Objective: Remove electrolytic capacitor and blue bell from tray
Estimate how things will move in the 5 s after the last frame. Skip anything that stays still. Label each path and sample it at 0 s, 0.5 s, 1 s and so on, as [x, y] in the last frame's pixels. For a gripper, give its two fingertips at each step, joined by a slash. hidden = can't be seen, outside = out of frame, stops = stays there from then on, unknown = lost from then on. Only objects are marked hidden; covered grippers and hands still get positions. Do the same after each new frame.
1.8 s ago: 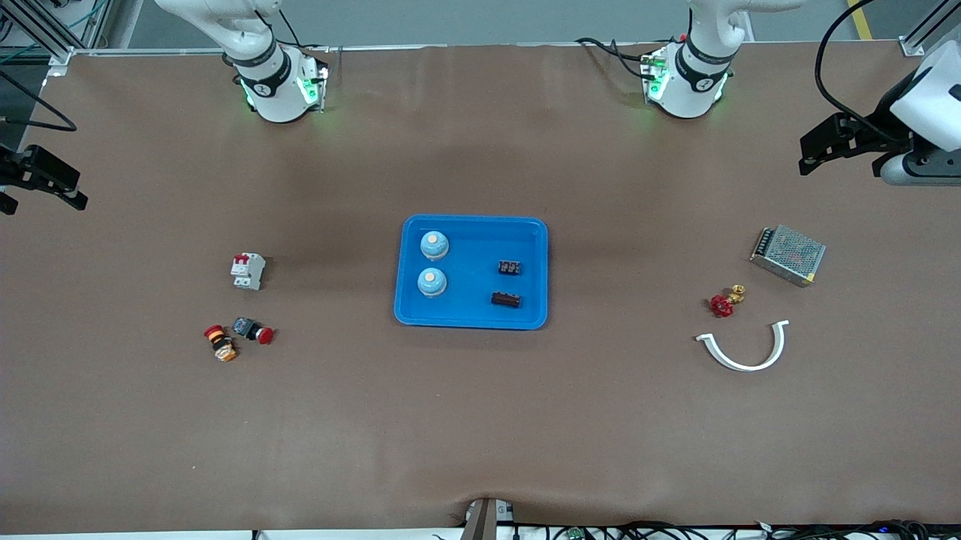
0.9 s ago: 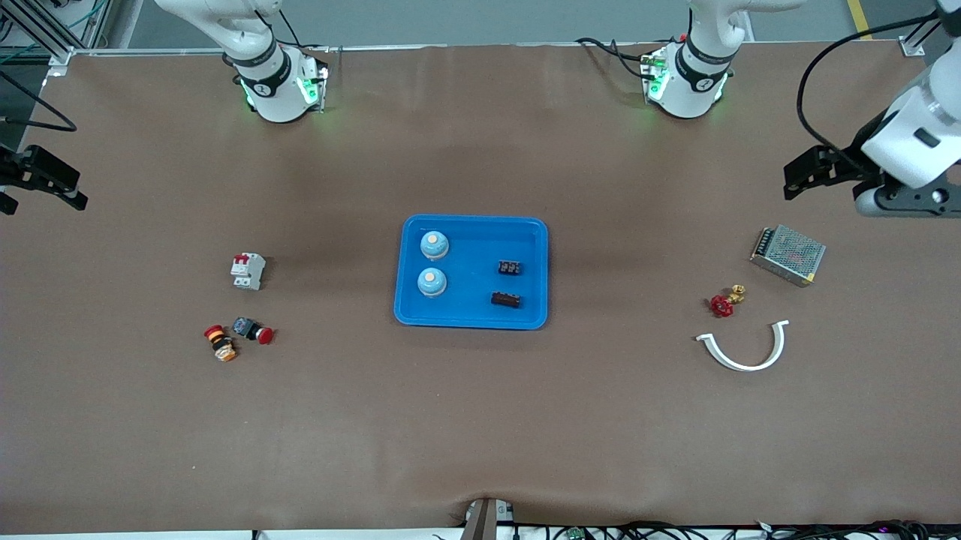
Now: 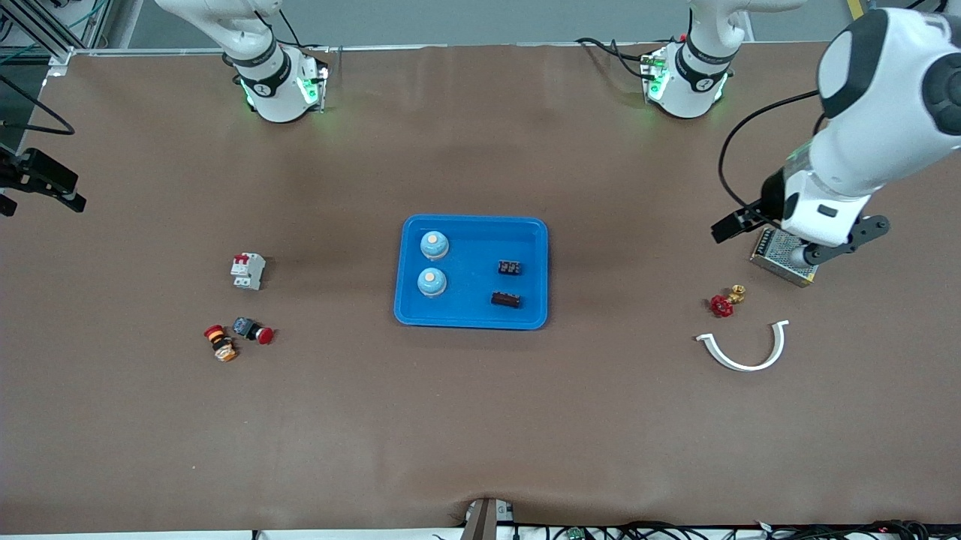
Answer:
robot's left gripper: [716, 239]/[761, 218] [652, 264]/[681, 229] [598, 272]/[615, 231] [564, 285]/[570, 244] [537, 297]/[543, 257] [519, 304]/[524, 264] [512, 312]/[517, 274] [508, 324]/[513, 286] [504, 323]/[509, 286] [499, 321]/[506, 285] [494, 316]/[501, 280]
robot's right gripper: [17, 211]/[81, 207] [16, 211]/[82, 207] [109, 222]/[168, 223] [237, 238]/[292, 238] [347, 259]/[396, 263] [383, 270]/[428, 276] [401, 274]/[443, 279] [410, 278]/[450, 282] stops

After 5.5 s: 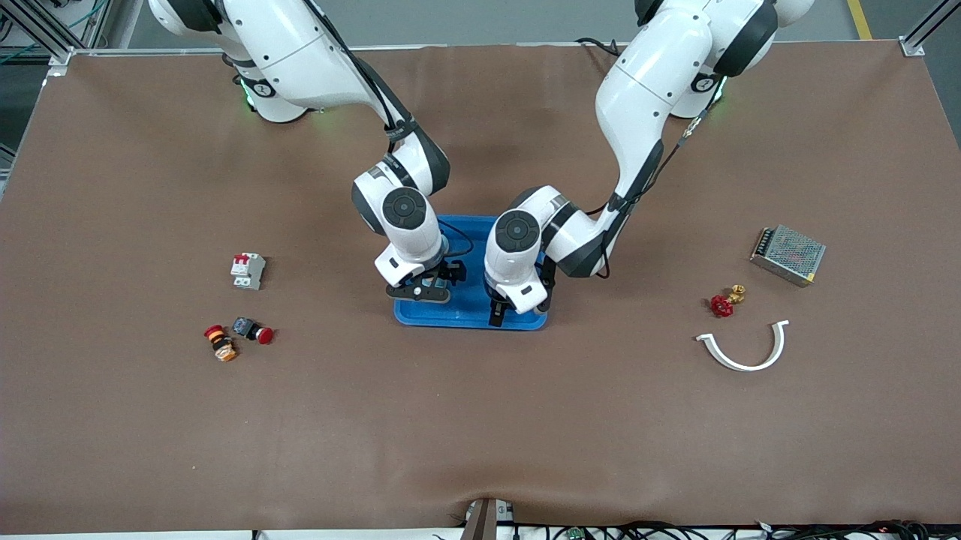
light blue bell: [431, 282] [431, 282] [431, 282] [431, 282] [430, 283] [412, 291] [349, 300] [268, 306] [197, 311] [199, 302] [201, 294]
robot's left gripper: [496, 318]/[502, 283] [500, 318]/[503, 298] [504, 313]/[507, 300] [521, 297]/[527, 284] [548, 274]/[560, 264] [575, 253]/[590, 249] [613, 228]/[629, 228] [626, 230]/[641, 232] [627, 234]/[642, 236] [624, 241]/[638, 243] [620, 246]/[634, 248]
robot's right gripper: [415, 280]/[453, 282] [415, 280]/[453, 283] [417, 281]/[451, 283] [422, 282]/[447, 284] [423, 284]/[448, 286] [407, 286]/[434, 287] [348, 302]/[377, 299] [247, 316]/[276, 306] [177, 315]/[204, 300] [171, 304]/[196, 288] [185, 298]/[208, 283]

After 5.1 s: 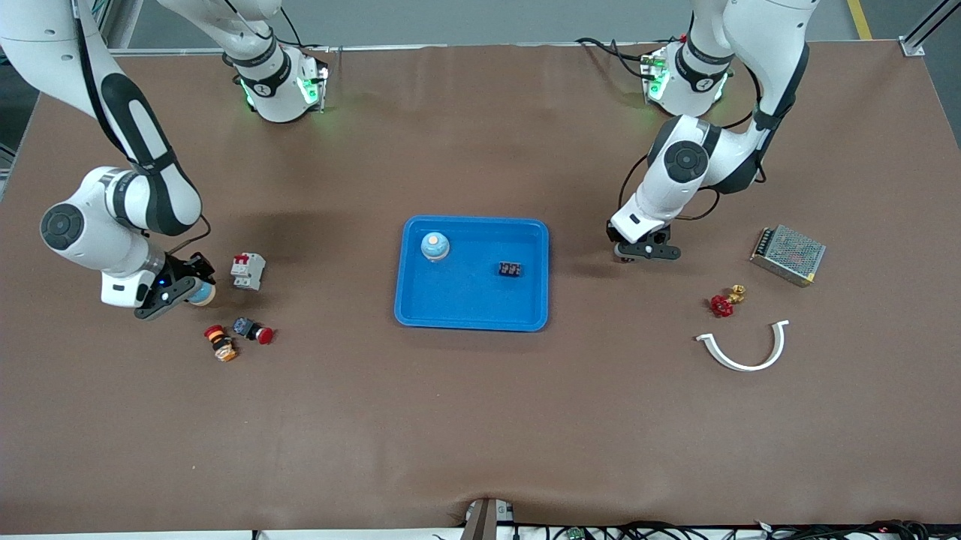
robot's left gripper: [620, 247]/[634, 248] [618, 248]/[632, 250] [610, 250]/[634, 250] [599, 254]/[638, 248] [590, 271]/[621, 247] [569, 287]/[581, 250] [554, 287]/[559, 249] [538, 283]/[541, 246] [525, 274]/[527, 238] [520, 273]/[523, 238] [511, 280]/[515, 245]
robot's right gripper: [186, 297]/[209, 282] [191, 292]/[214, 277] [192, 292]/[215, 277] [191, 291]/[214, 276] [192, 291]/[215, 276] [188, 292]/[216, 274] [176, 289]/[210, 266] [141, 262]/[184, 241] [214, 239]/[264, 231] [310, 230]/[358, 232] [397, 227]/[441, 233]

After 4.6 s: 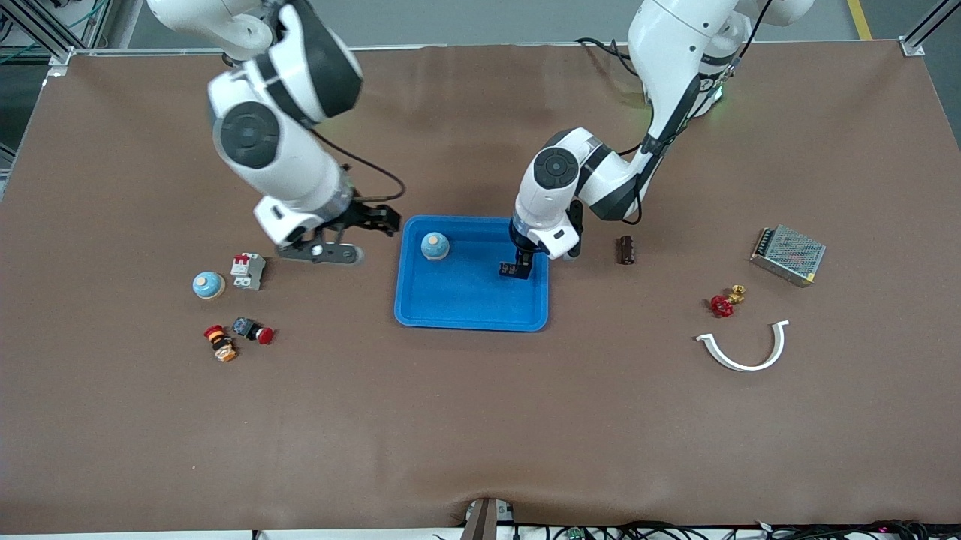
robot's left gripper: [518, 273]/[521, 238] [510, 283]/[513, 248] [510, 289]/[515, 255] [507, 287]/[513, 253] [507, 286]/[512, 253] [508, 279]/[511, 267] [510, 278]/[513, 266] [526, 259]/[536, 249] [558, 247]/[572, 243] [593, 259]/[608, 259] [619, 273]/[633, 274]
robot's right gripper: [343, 228]/[390, 231] [406, 228]/[448, 235] [413, 232]/[452, 237] [413, 239]/[451, 245] [415, 245]/[452, 250] [419, 244]/[455, 249] [417, 246]/[453, 251] [416, 247]/[451, 252] [421, 250]/[446, 253] stops

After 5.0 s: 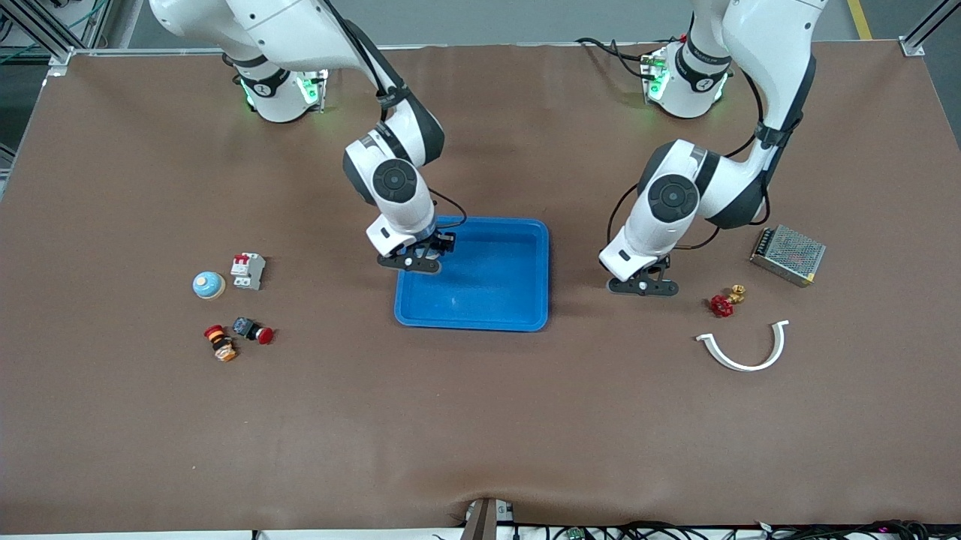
light blue bell: [426, 249] [361, 266] [307, 280] [299, 288] stops
robot's left gripper: [618, 273]/[633, 274] [618, 283]/[632, 284] [618, 288]/[632, 290] [623, 292]/[637, 293] [623, 292]/[637, 293] [623, 293]/[637, 294] [622, 295]/[636, 296] [621, 296]/[635, 297] [614, 296]/[639, 298] [606, 297]/[645, 298] [612, 302]/[652, 302]
robot's right gripper: [414, 248]/[440, 252] [349, 265]/[378, 264] [288, 286]/[316, 279] [283, 293]/[311, 285] [288, 296]/[314, 288] [289, 299]/[315, 291] [282, 301]/[314, 291] [274, 299]/[312, 287] [237, 264]/[280, 253] [133, 225]/[187, 218] [60, 225]/[121, 221]

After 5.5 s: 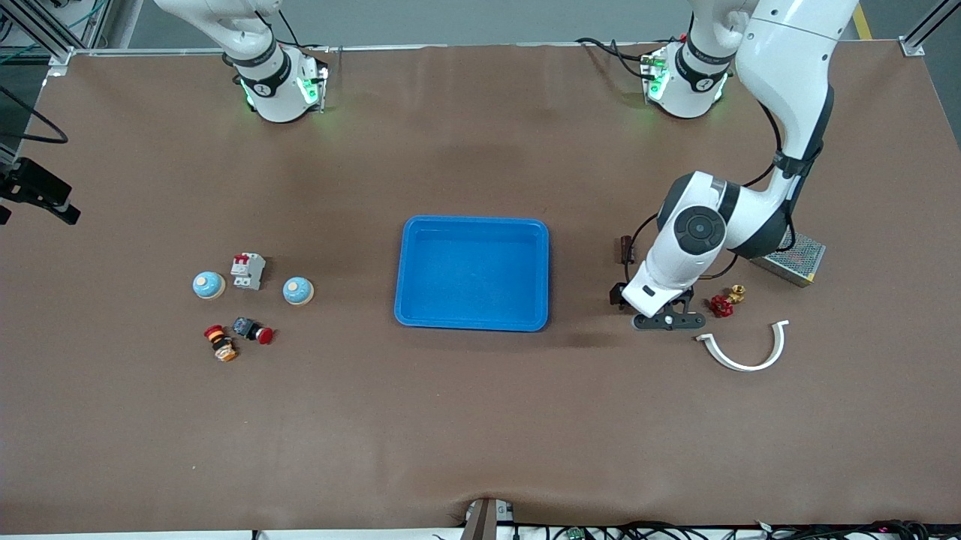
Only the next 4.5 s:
robot's left gripper: [623, 307]/[664, 305] [636, 313]/[679, 310] [661, 318]/[705, 312] [694, 307]/[741, 297] [735, 286]/[785, 274] [771, 245]/[827, 239] [808, 211]/[869, 206] [841, 170]/[905, 168] [828, 190]/[891, 191] [821, 202]/[884, 203]
robot's right gripper: [10, 219]/[75, 219] [14, 219]/[78, 219] [13, 221]/[77, 221] [25, 222]/[88, 221] [49, 218]/[111, 215] [50, 198]/[112, 195] [47, 185]/[109, 182] [46, 197]/[107, 195] [49, 223]/[109, 221] [36, 227]/[97, 226]

